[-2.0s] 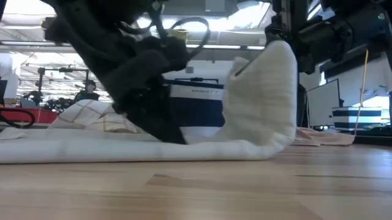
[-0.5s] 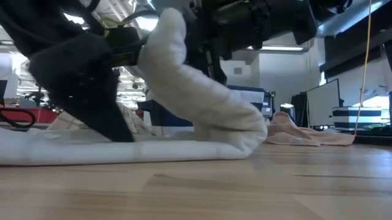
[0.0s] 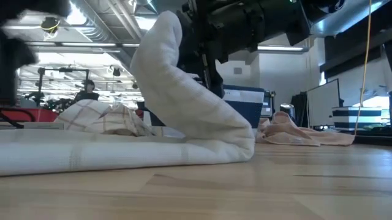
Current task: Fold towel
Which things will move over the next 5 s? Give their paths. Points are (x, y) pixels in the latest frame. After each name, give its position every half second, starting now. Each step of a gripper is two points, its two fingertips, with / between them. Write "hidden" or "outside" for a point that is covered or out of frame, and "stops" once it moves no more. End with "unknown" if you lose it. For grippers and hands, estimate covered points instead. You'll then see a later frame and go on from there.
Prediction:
white towel: (142, 120) (125, 117) (110, 123) (100, 127) (93, 134) (91, 139) (91, 141) (89, 142) (87, 142) (81, 141) (65, 137)
robot's left gripper: outside outside outside outside outside outside (64, 109)/(66, 106) outside (110, 76)/(112, 67) (101, 144)/(104, 149) (47, 104)/(53, 111)
robot's right gripper: (139, 62)/(140, 63) (93, 49)/(94, 50) (69, 66)/(70, 67) (47, 70)/(49, 72) (48, 76)/(56, 84) (17, 48)/(45, 83) (52, 122)/(76, 125) (65, 148)/(85, 143) (168, 36)/(167, 45) (204, 125)/(202, 116) (239, 131)/(235, 122)

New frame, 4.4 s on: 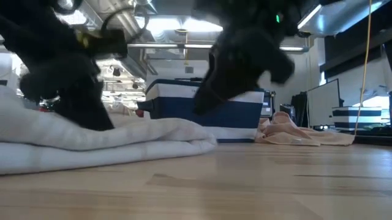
white towel: (85, 142) (69, 138) (53, 133) (40, 130) stops
pink towel: (299, 133) (299, 133) (299, 133) (299, 133) (300, 133) (308, 135) (316, 133) (258, 111) (243, 132) (242, 138) (235, 143)
robot's left gripper: (113, 139)/(114, 143) (38, 109)/(44, 117) (129, 65)/(134, 61) (155, 88)/(158, 83) (156, 87)/(159, 82) (161, 80)/(164, 74) (171, 68)/(174, 60) (172, 61)/(174, 53) (162, 73)/(165, 65) (156, 70)/(159, 60) (152, 89)/(156, 79)
robot's right gripper: (196, 113)/(195, 105) (235, 143)/(230, 132) (268, 91)/(266, 86) (277, 131)/(279, 128) (273, 152)/(275, 148) (298, 164)/(298, 164) (285, 117)/(285, 117) (200, 27)/(200, 28) (196, 56)/(193, 65) (281, 126)/(275, 120) (328, 147)/(315, 150)

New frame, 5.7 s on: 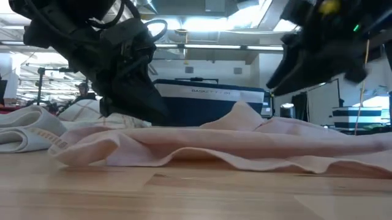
pink towel: (232, 145) (232, 145) (207, 149) stops
robot's left gripper: (162, 122)/(167, 115) (162, 121)/(166, 114) (162, 121)/(166, 114) (185, 97)/(188, 87) (212, 125)/(215, 125) (174, 111)/(175, 111) (183, 114)/(189, 111) (87, 117)/(94, 103) outside (15, 147)/(58, 106) (4, 182)/(44, 154)
robot's right gripper: (274, 96)/(268, 89) (270, 139)/(262, 129) (235, 122)/(228, 114) (235, 113)/(230, 109) (248, 131)/(243, 127) (283, 151)/(273, 145) (285, 151)/(278, 144) (285, 151)/(278, 144) (281, 149)/(275, 143) stops

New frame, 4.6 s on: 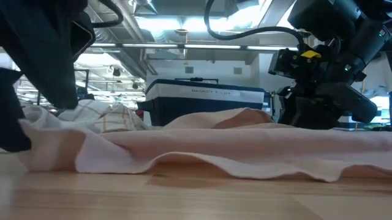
pink towel: (207, 149) (206, 149) (205, 149) (205, 149) (205, 150) (211, 133) (220, 103) (230, 73) (233, 65) (235, 63) (232, 61)
robot's left gripper: (25, 148)/(66, 110) (9, 183)/(39, 161) (20, 168)/(20, 167) (22, 166)/(22, 166) (31, 162)/(31, 162) (24, 120)/(24, 120) (93, 15)/(93, 15) outside outside outside outside
robot's right gripper: (280, 148)/(273, 142) (279, 147)/(272, 141) (280, 126)/(273, 121) (274, 128)/(269, 121) (257, 139)/(254, 132) (265, 93)/(264, 92) (281, 3)/(281, 3) outside outside outside outside

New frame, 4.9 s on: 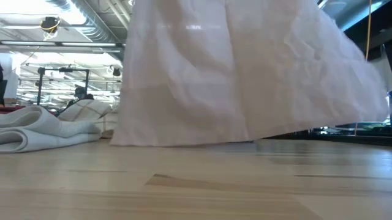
pink towel: (236, 61) (218, 58) (200, 55) (222, 59) (224, 64) (209, 69) (242, 64) (226, 59) (250, 62) (214, 86) (234, 107)
robot's left gripper: outside outside outside outside outside outside outside outside outside outside (68, 15)/(68, 15)

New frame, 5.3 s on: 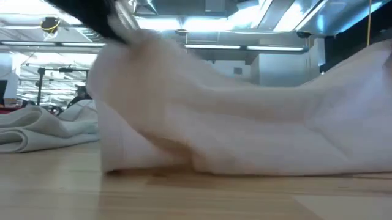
pink towel: (245, 119) (252, 120) (250, 129) (250, 139) (246, 143) (246, 143) (243, 143) (235, 143) (227, 144) (234, 147) (238, 148)
robot's left gripper: (128, 49)/(128, 49) (130, 83)/(130, 83) (118, 103)/(118, 103) (126, 116)/(126, 118) (119, 90)/(117, 86) (114, 117)/(122, 103) (137, 139)/(145, 127) (140, 135)/(141, 134) (106, 134)/(106, 134) (83, 153)/(77, 145) (141, 109)/(146, 102)
robot's right gripper: outside (354, 94)/(355, 94) (332, 101)/(332, 101) (322, 116)/(322, 114) (341, 119)/(338, 110) (364, 131)/(357, 125) (362, 152)/(357, 147) (362, 152)/(357, 146) (382, 161)/(375, 154) (381, 158)/(374, 152) (355, 138)/(352, 136)

